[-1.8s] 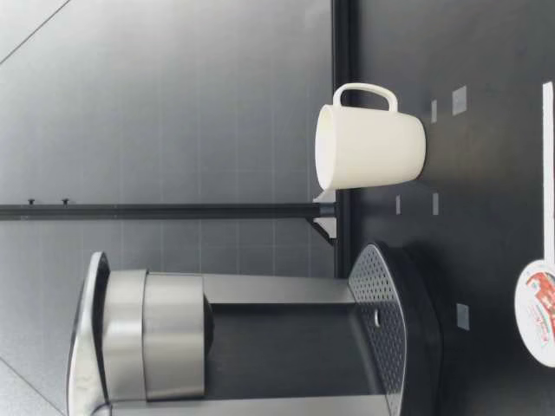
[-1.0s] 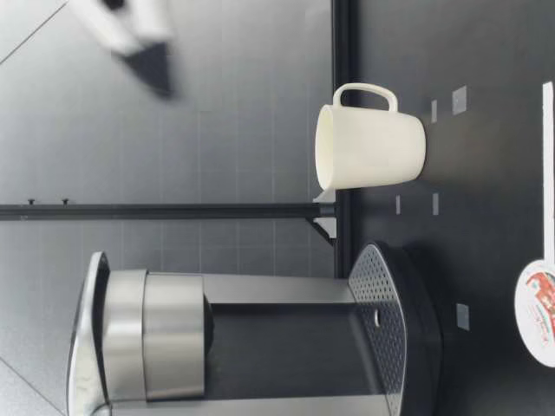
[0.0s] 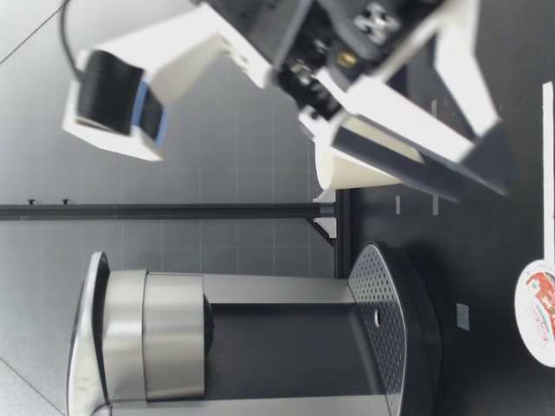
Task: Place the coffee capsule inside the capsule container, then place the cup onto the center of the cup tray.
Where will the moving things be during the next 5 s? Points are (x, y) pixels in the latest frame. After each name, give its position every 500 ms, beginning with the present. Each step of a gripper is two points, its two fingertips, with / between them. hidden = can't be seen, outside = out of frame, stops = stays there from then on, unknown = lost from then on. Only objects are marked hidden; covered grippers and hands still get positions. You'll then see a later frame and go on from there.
white coffee capsule: (541, 313) (541, 313) (541, 313) (541, 313) (541, 313) (542, 313) (539, 320) (510, 293) (443, 204) (402, 125) (390, 73)
right gripper: (512, 185)/(458, 196) (528, 205)/(477, 213) (545, 225)/(497, 230) (553, 247)/(516, 250) (553, 291)/(527, 285) (553, 323)/(532, 313) (553, 334)/(540, 323) (521, 299)/(494, 291) (441, 199)/(407, 196) (395, 112)/(364, 116) (386, 58)/(355, 70)
left gripper: outside outside outside outside outside outside outside outside (138, 353)/(134, 349) (138, 331)/(134, 328) (135, 298)/(131, 295)

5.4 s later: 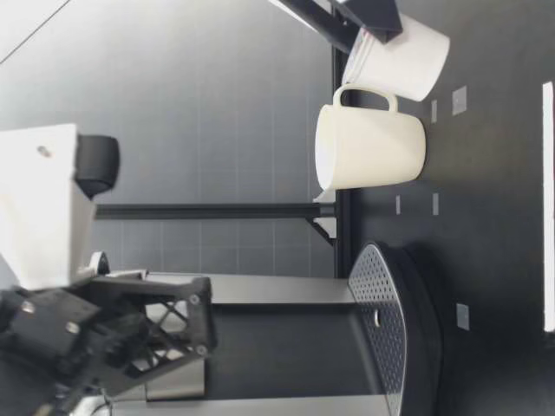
white coffee capsule: (396, 55) (391, 59) (390, 60) (387, 61) (362, 62) (315, 63) (299, 66) (242, 63) (117, 75) (9, 140) (39, 233)
silver coffee machine lid: (108, 335) (108, 335) (106, 335) (96, 336) (82, 339) (66, 343) (48, 348) (43, 350) stops
right gripper: (394, 38)/(361, 52) (389, 40)/(355, 55) (388, 41)/(355, 55) (384, 42)/(351, 56) (356, 43)/(325, 53) (305, 45)/(278, 46) (287, 47)/(262, 45) (231, 45)/(211, 41) (113, 52)/(102, 51) (9, 108)/(3, 107) (29, 238)/(24, 226)
left gripper: (120, 283)/(116, 281) (111, 278)/(108, 276) (99, 272)/(95, 270) (57, 281)/(54, 279) (14, 304)/(12, 303) (0, 337)/(0, 335) (0, 364)/(0, 362) outside outside outside outside

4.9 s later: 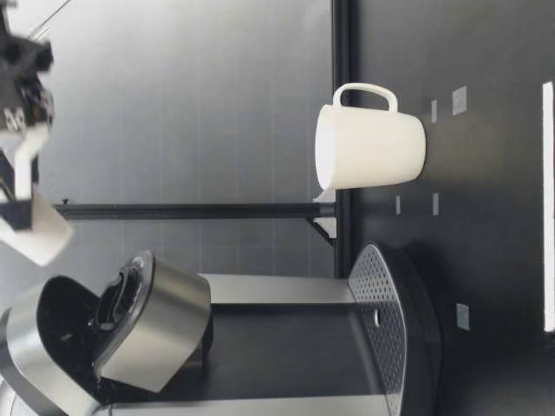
white coffee capsule: (32, 224) (65, 267) (78, 283) (90, 291) (107, 296) (117, 300) (116, 299) (118, 302) (122, 312) hidden hidden
silver coffee machine lid: (43, 350) (43, 350) (43, 350) (43, 350) (43, 350) (43, 350) (43, 350) (46, 349) (56, 346) (85, 339) (100, 336)
right gripper: (23, 230)/(17, 218) (57, 273)/(52, 259) (72, 289)/(67, 274) (90, 297)/(83, 281) (105, 310)/(99, 292) (88, 291)/(87, 273) (43, 233)/(49, 218) (13, 169)/(29, 157) (0, 137)/(10, 128) (0, 121)/(8, 115) (0, 105)/(6, 101)
left gripper: outside outside outside outside outside outside outside outside outside (13, 323)/(9, 322) (45, 306)/(40, 304)

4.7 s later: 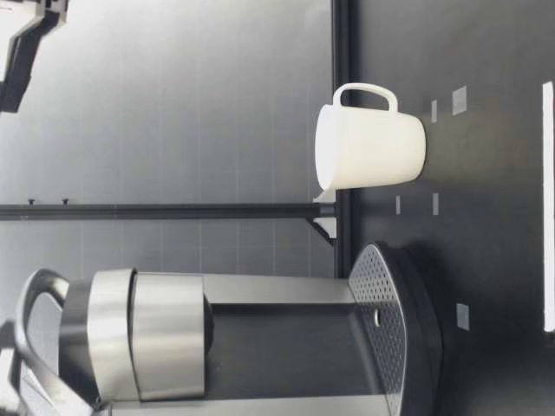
silver coffee machine lid: (90, 338) (107, 335) stops
right gripper: (0, 117)/(9, 112) (0, 96)/(3, 94) (93, 80)/(89, 82) (186, 65)/(174, 69) (240, 68)/(226, 74) (283, 76)/(270, 82) (327, 83)/(315, 91) (350, 94)/(338, 98) (361, 101)/(350, 103) (363, 104)/(353, 105) (364, 106)/(357, 107)
left gripper: (13, 323)/(9, 322) (66, 294)/(61, 292) outside outside outside outside outside outside outside outside outside

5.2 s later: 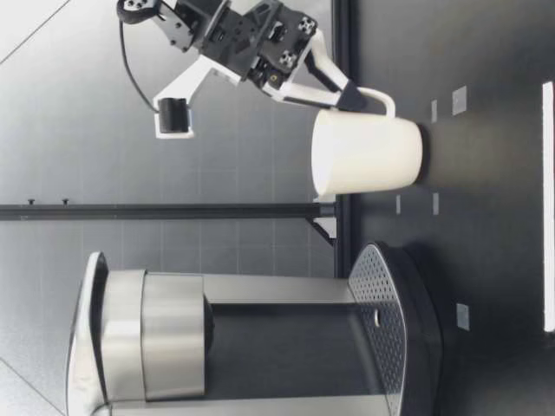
cream mug: (366, 148) (315, 223) (313, 266) (321, 286) (327, 296) (333, 307) stops
right gripper: (365, 107)/(358, 108) (320, 182)/(315, 182) (322, 227)/(318, 227) (329, 248)/(324, 247) (331, 258)/(326, 256) (333, 268)/(327, 264) (329, 258)/(328, 249) (295, 214)/(295, 207) (255, 162)/(252, 159) (217, 144)/(215, 142) (219, 144)/(216, 142)
left gripper: outside outside outside outside outside outside outside outside (43, 336)/(40, 333) (52, 341)/(49, 337) (68, 335)/(65, 331)

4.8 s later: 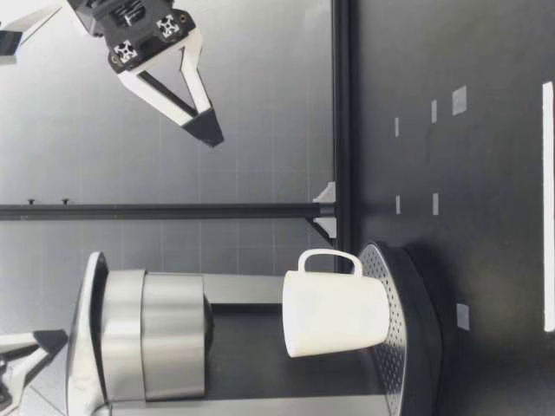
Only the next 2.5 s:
left gripper: (67, 335)/(64, 332) (70, 334)/(67, 330) (56, 327)/(53, 323) (58, 317)/(54, 312) (68, 310)/(65, 306) (74, 309)/(71, 305)

